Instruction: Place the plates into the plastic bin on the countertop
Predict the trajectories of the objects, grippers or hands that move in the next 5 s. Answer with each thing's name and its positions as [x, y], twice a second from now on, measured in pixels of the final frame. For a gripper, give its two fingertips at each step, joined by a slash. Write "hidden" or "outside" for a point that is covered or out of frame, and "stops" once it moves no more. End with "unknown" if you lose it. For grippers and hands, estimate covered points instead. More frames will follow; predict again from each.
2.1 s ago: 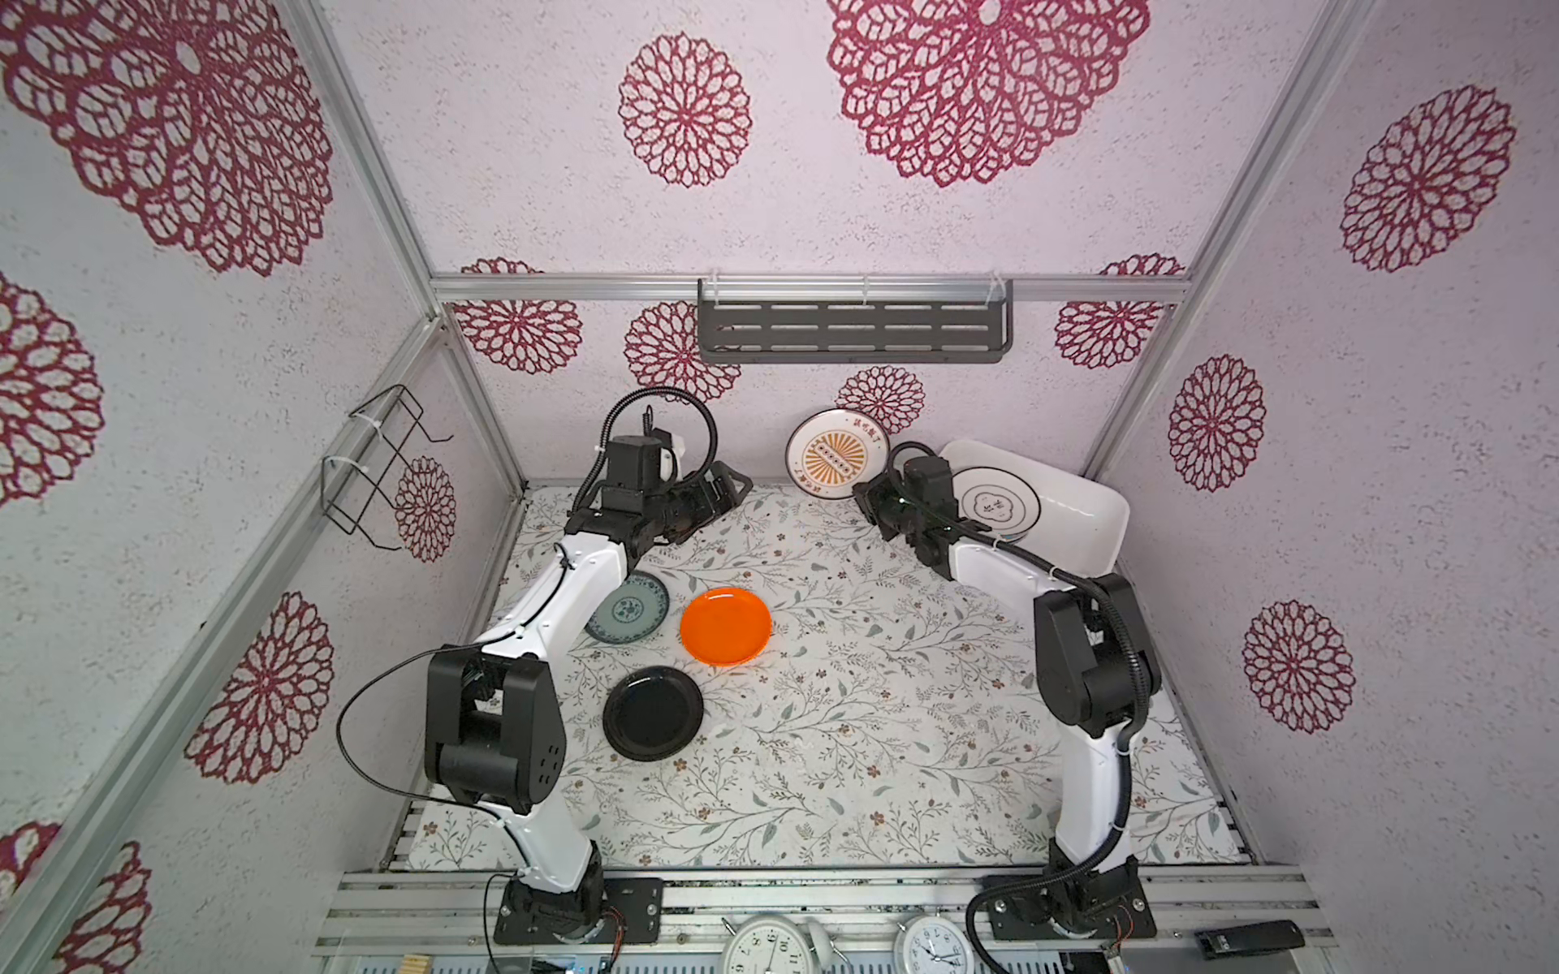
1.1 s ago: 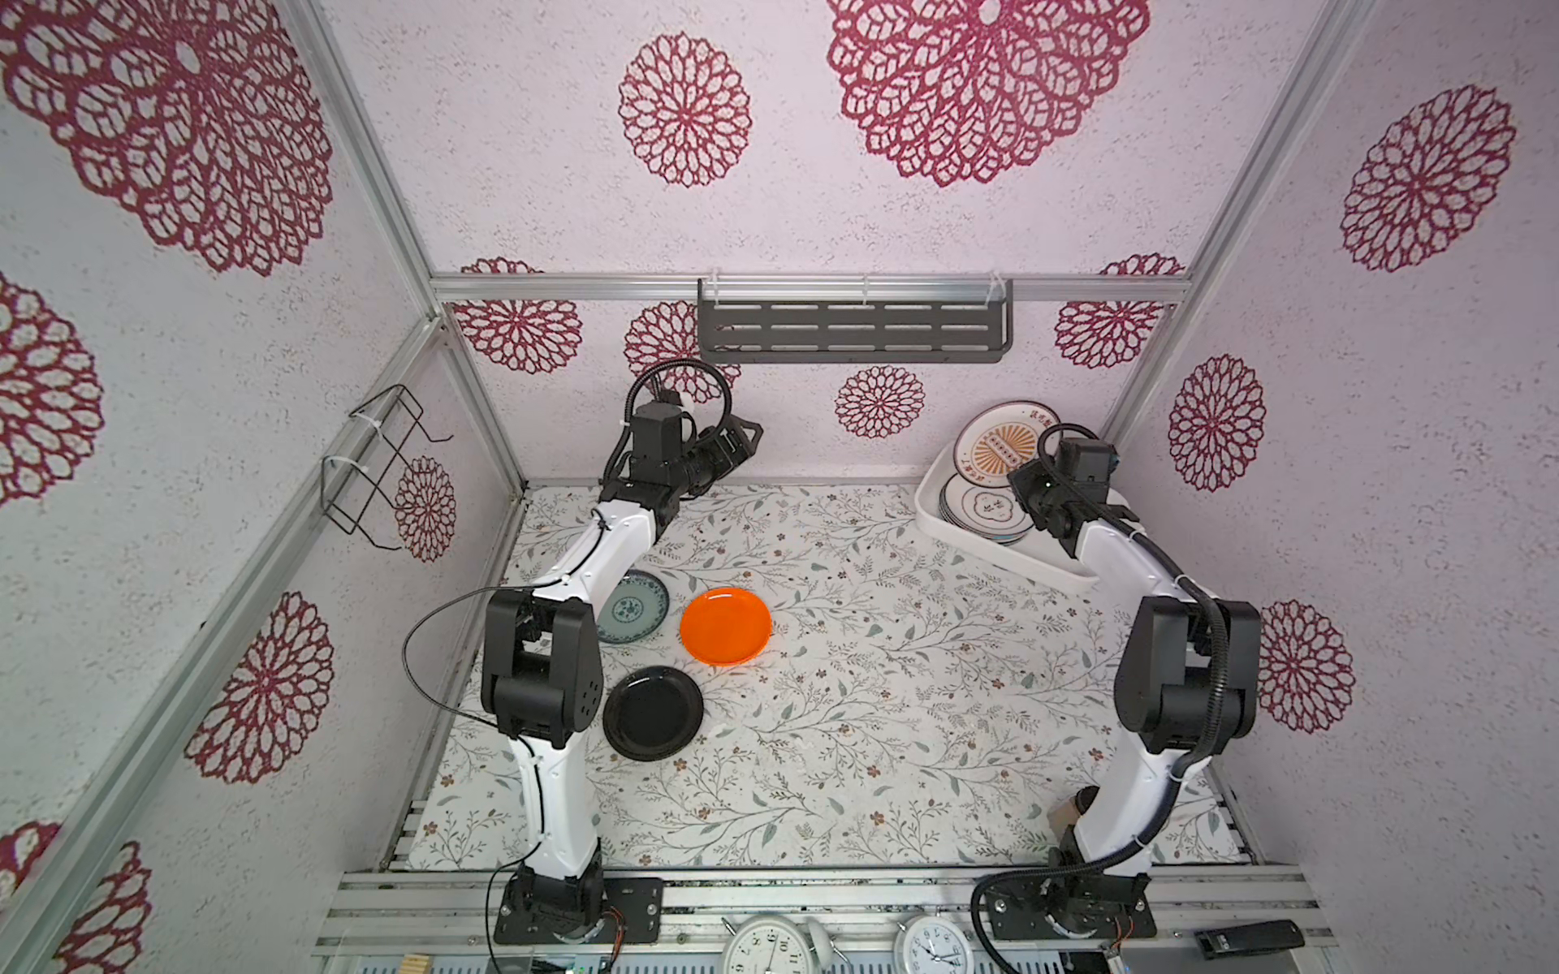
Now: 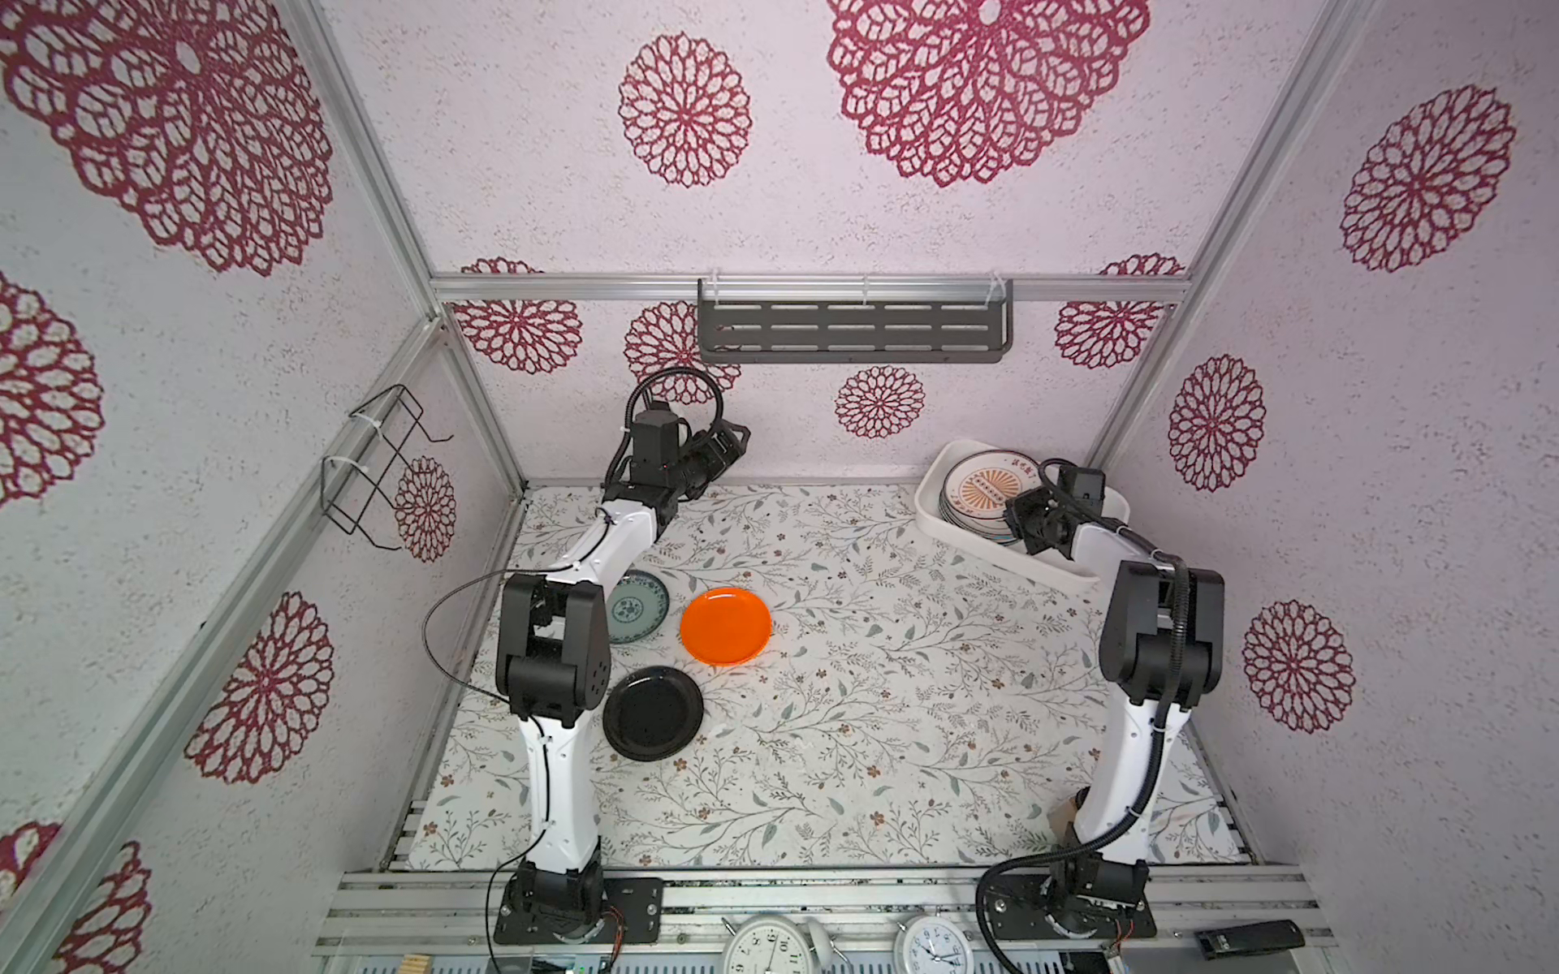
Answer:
robot's left gripper: [716, 463]/[747, 431] [713, 479]/[744, 447] [716, 479]/[745, 447] [716, 483]/[744, 451] [697, 481]/[728, 447] [641, 528]/[674, 490] [576, 597]/[606, 550] [568, 618]/[599, 569] stops
robot's right gripper: [1007, 511]/[1008, 514] [1007, 514]/[1008, 516] [1004, 520]/[1008, 530] [1002, 509]/[1011, 533] [1009, 508]/[1022, 536] [969, 478]/[994, 512] [868, 480]/[904, 508] [799, 515]/[837, 537] [780, 578]/[815, 592] [754, 605]/[781, 612] [759, 622]/[772, 625]

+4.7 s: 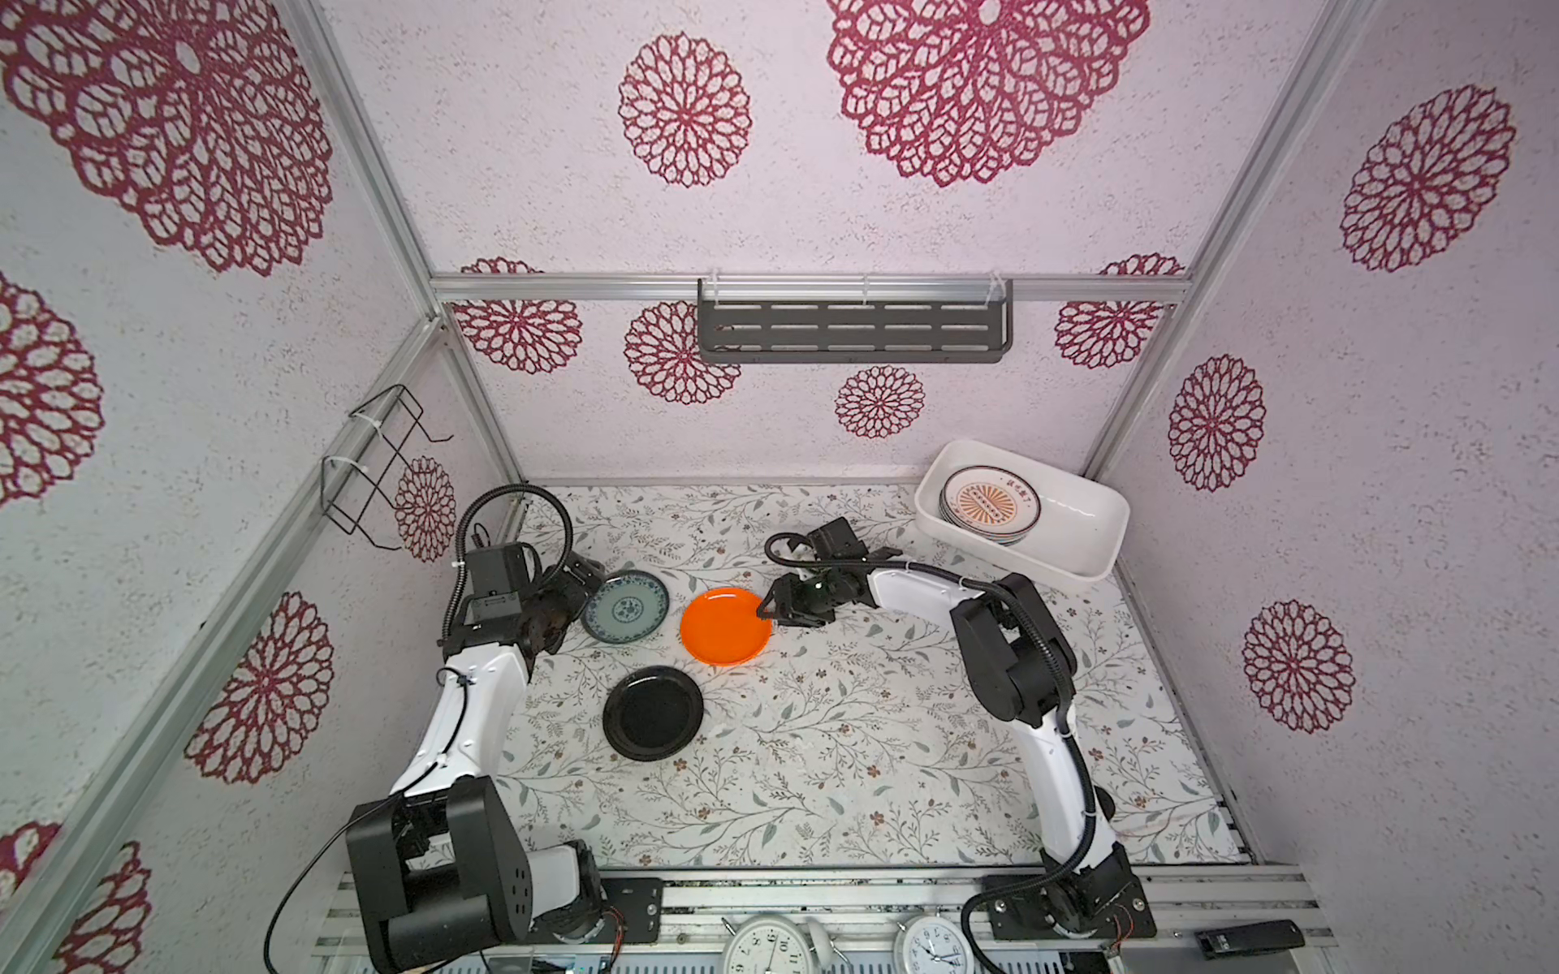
orange plate: [724, 626] [724, 627] [724, 628] [762, 568] [833, 485] [952, 459] [990, 479] [992, 491] stops
robot's left gripper: [571, 615]/[603, 567] [574, 613]/[607, 566] [581, 607]/[615, 560] [588, 598]/[622, 552] [669, 526]/[707, 493] [709, 484]/[747, 456] [704, 477]/[740, 447] [695, 477]/[730, 446] [691, 484]/[725, 452] [690, 487]/[725, 454] [652, 518]/[687, 481]
robot's right gripper: [757, 614]/[779, 620] [760, 625]/[769, 627] [763, 627]/[765, 628] [797, 599]/[798, 600] [865, 503]/[866, 504] [982, 482]/[983, 484] [1016, 502]/[1017, 504] [1012, 521]/[1013, 523] [1012, 521]/[1013, 523] [1009, 513]/[1017, 529] [1006, 495]/[1022, 522]

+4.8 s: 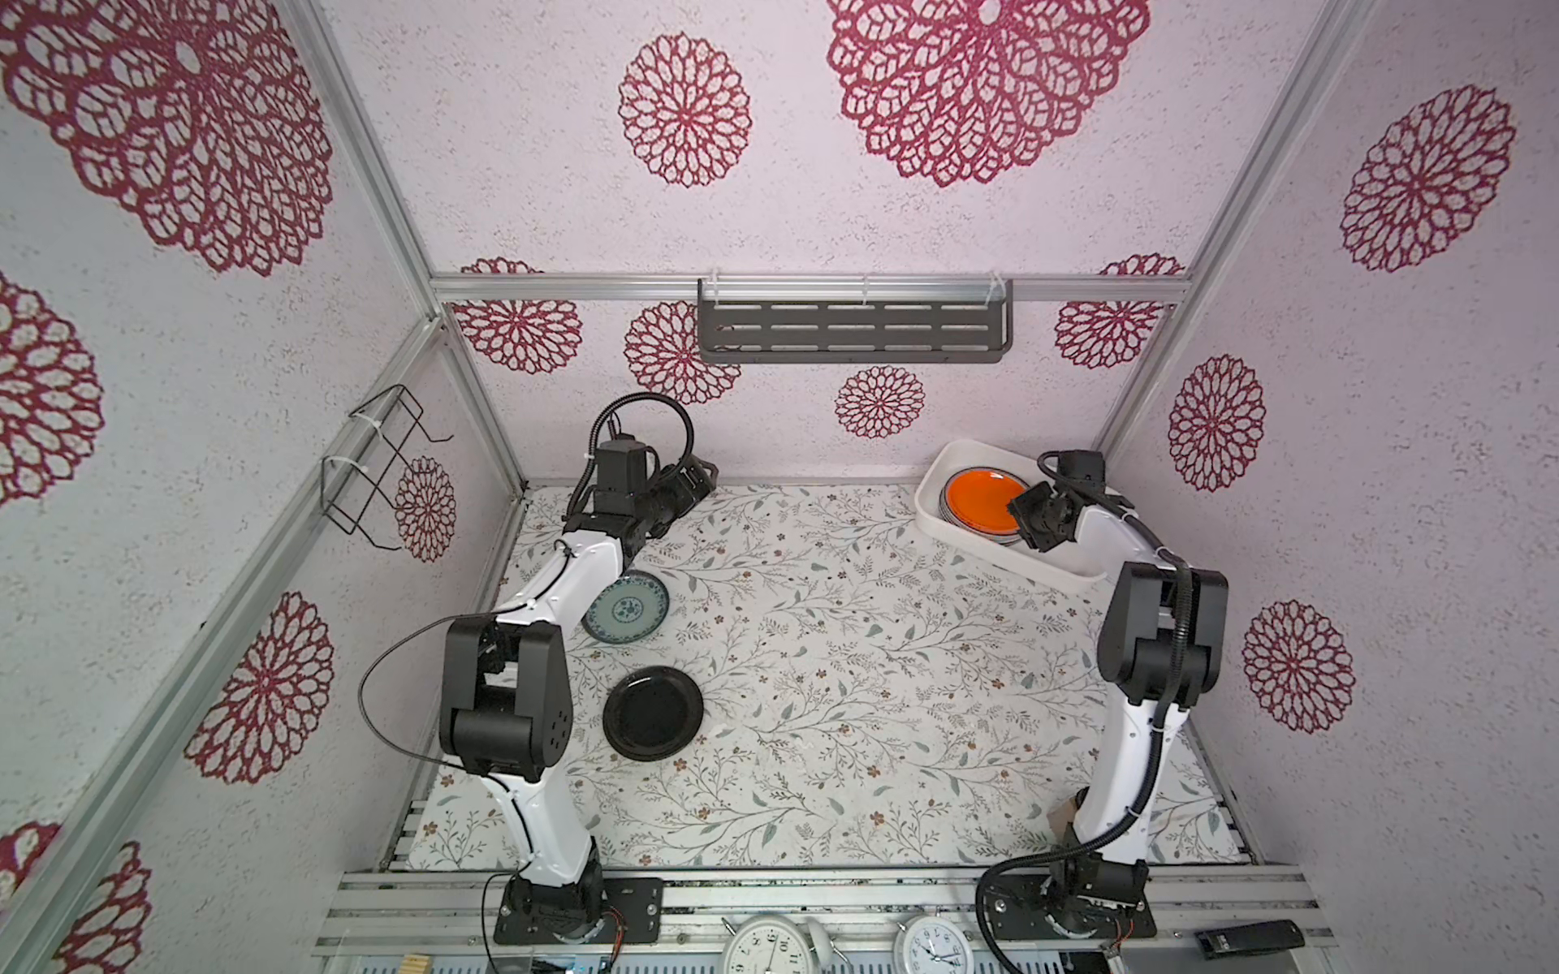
teal patterned plate: [626, 606] [626, 606] [626, 606] [627, 605] [628, 604] [648, 592] [674, 553] [723, 513] [740, 509] [745, 511] [763, 505]
robot's left gripper: [678, 502]/[713, 469] [607, 560]/[641, 518] [560, 627]/[587, 578] [578, 648]/[600, 601] [601, 632]/[614, 605] [621, 622]/[626, 614] [644, 582]/[646, 578] [699, 534]/[700, 531] [705, 534]/[707, 532] [710, 534]/[711, 532] [697, 542]/[725, 507]
robot's right gripper: [1010, 506]/[1021, 527] [952, 477]/[981, 515] [806, 480]/[838, 508] [749, 506]/[792, 527] [759, 485]/[801, 502] [787, 493]/[828, 513] [823, 497]/[863, 520] [785, 512]/[818, 528] [780, 503]/[796, 511] [781, 514]/[785, 516] [790, 513]/[792, 515]

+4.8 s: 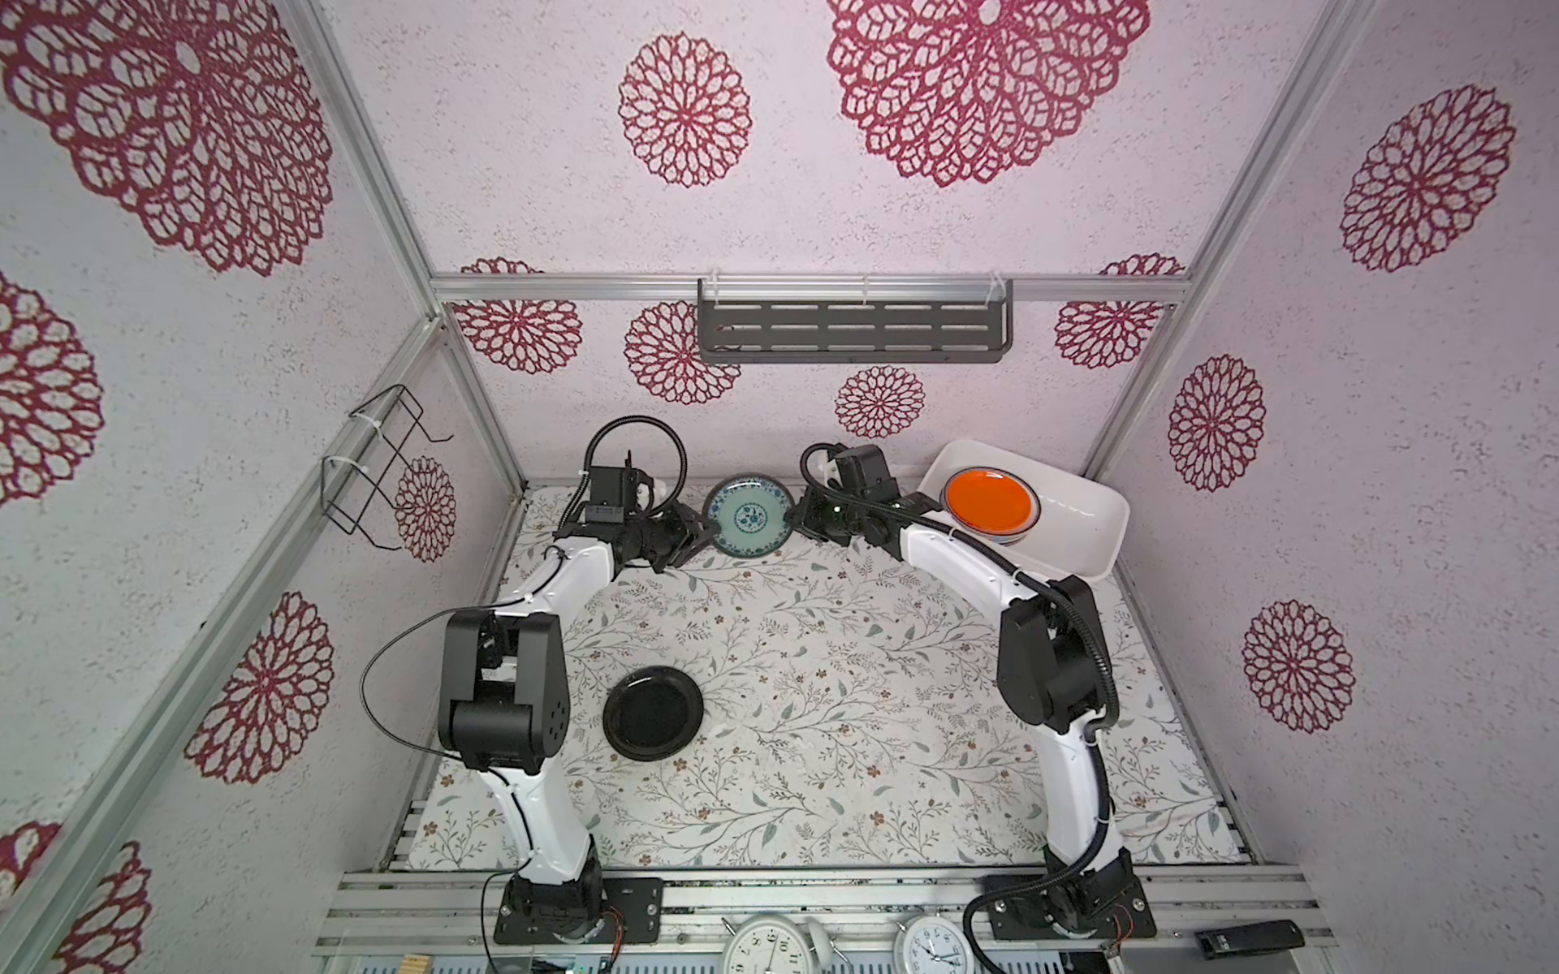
teal patterned plate: [748, 514] [786, 491] [850, 475] [922, 473] [979, 472] [999, 470] [991, 497] stops
robot's left gripper: [708, 540]/[719, 526] [683, 529]/[714, 494] [674, 515]/[707, 482] [670, 504]/[703, 469] [666, 496]/[698, 460] [663, 492]/[688, 452] [655, 494]/[677, 451] [654, 503]/[674, 459] [651, 506]/[672, 462] [617, 538]/[650, 493] [594, 631]/[635, 585]
robot's right gripper: [785, 517]/[788, 518] [819, 496]/[821, 498] [883, 488]/[885, 490] [947, 490]/[949, 492] [1017, 493]/[1018, 495] [1027, 489]/[1028, 491] [1017, 514]/[1018, 517] [1017, 510]/[1022, 517] [1014, 492]/[1030, 516] [959, 468]/[992, 501] [855, 441]/[897, 463]

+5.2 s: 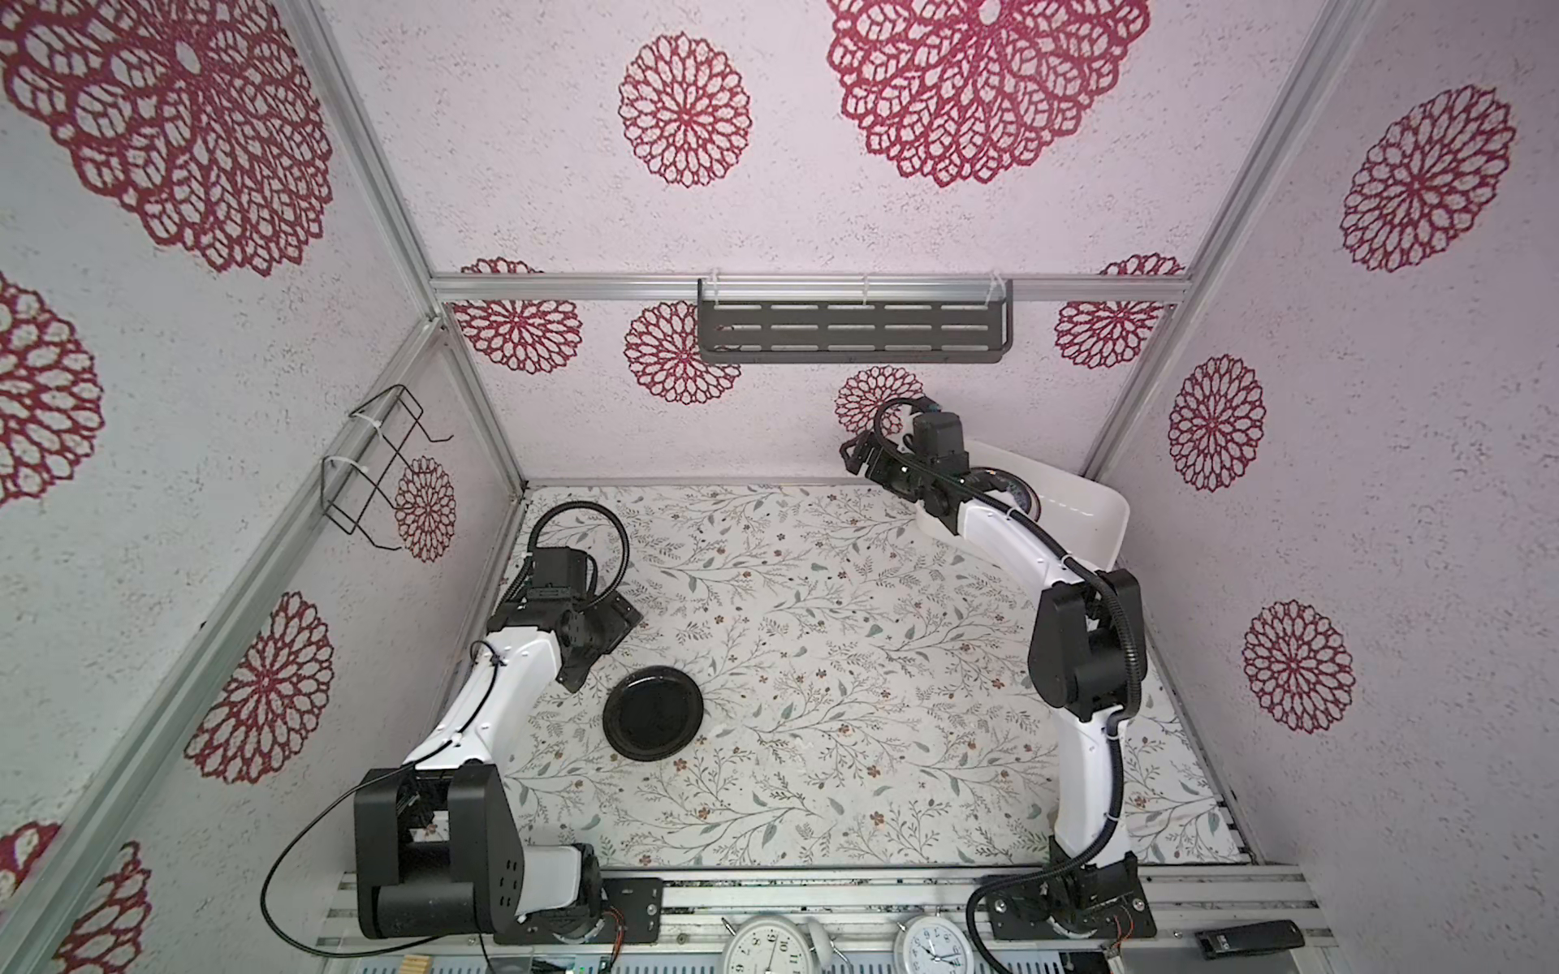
black plate: [653, 713] [653, 713] [653, 713] [653, 713] [657, 711] [686, 688] [718, 665] [726, 666] [737, 660] [747, 645] [750, 612]
robot's left gripper: [588, 667]/[630, 620] [592, 726]/[635, 677] [629, 714]/[669, 668] [639, 674]/[679, 632] [599, 739]/[643, 691] [649, 709]/[690, 668] [679, 653]/[713, 623] [684, 662]/[712, 641] [696, 668]/[708, 660] [706, 655]/[709, 654] [708, 615]/[711, 614]
robot's right gripper: [844, 448]/[885, 469] [850, 459]/[892, 481] [861, 462]/[904, 486] [882, 477]/[926, 504] [881, 468]/[920, 499] [887, 474]/[924, 506] [934, 455]/[970, 491] [933, 457]/[969, 493] [933, 492]/[971, 528] [937, 485]/[974, 521] [925, 483]/[959, 519]

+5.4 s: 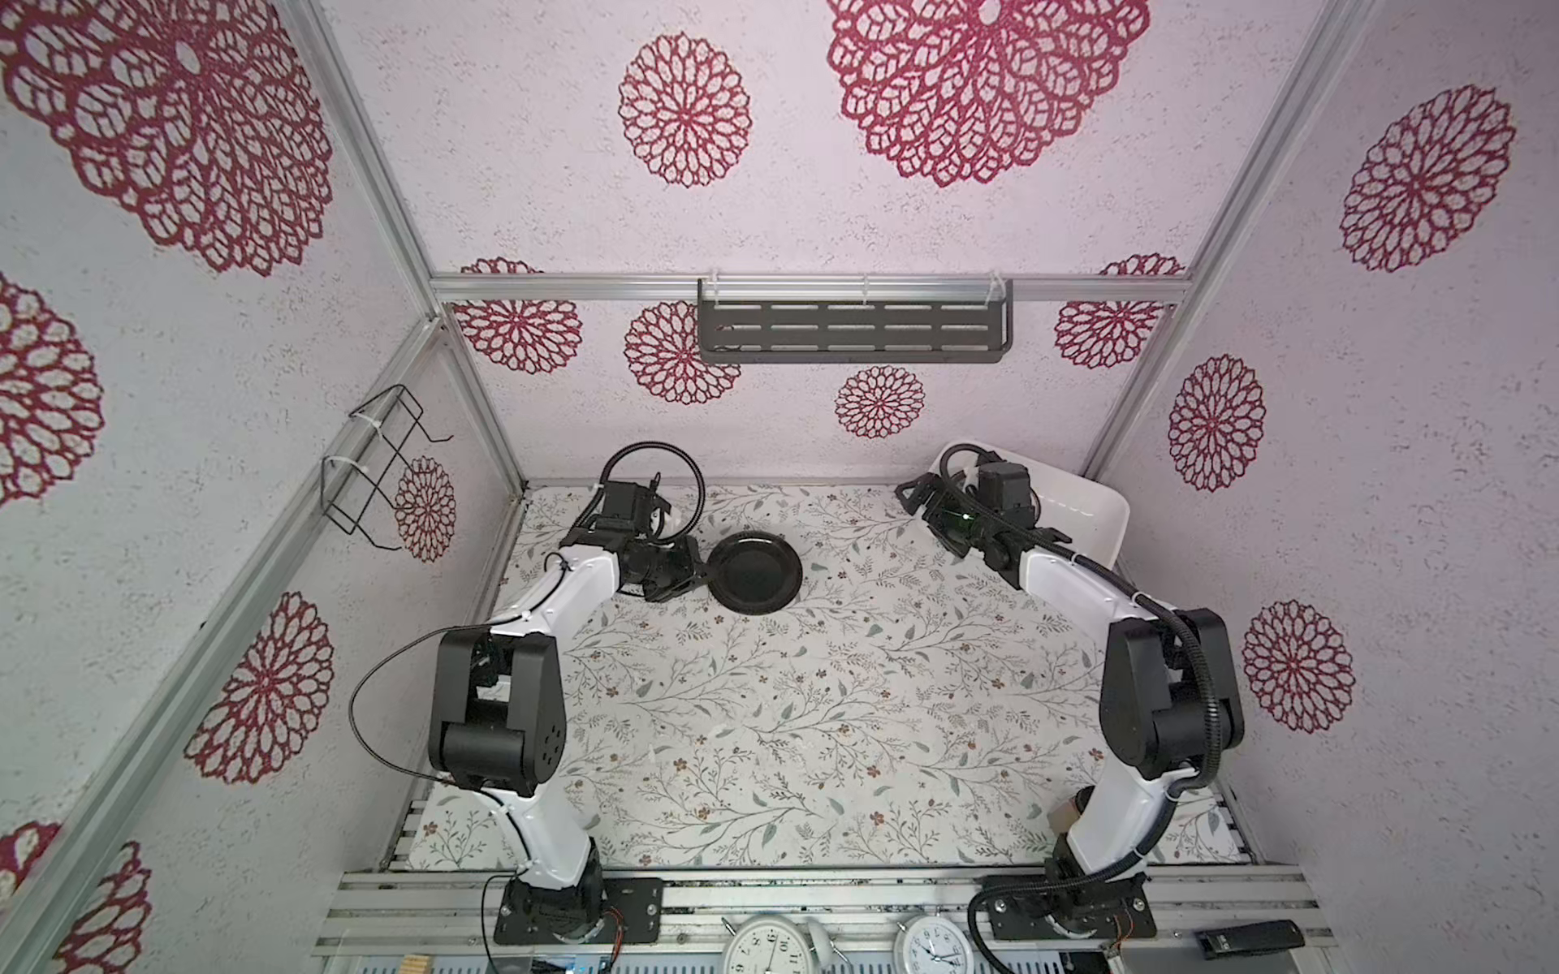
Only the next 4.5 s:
black plate: [753, 572] [760, 536] [762, 536] [761, 542] [764, 527] [829, 513] [909, 499] [989, 485] stops
robot's left gripper: [711, 577]/[713, 576] [716, 545]/[718, 543] [718, 545]/[721, 543] [713, 544]/[723, 537] [691, 537]/[719, 516] [661, 507]/[700, 476] [658, 488]/[697, 457] stops
robot's right gripper: [895, 490]/[929, 522] [809, 504]/[837, 522] [791, 517]/[805, 524] [800, 533]/[802, 534] [801, 520]/[803, 521] [881, 483]/[883, 484] [987, 467]/[989, 469] [1027, 493]/[1028, 495] stops

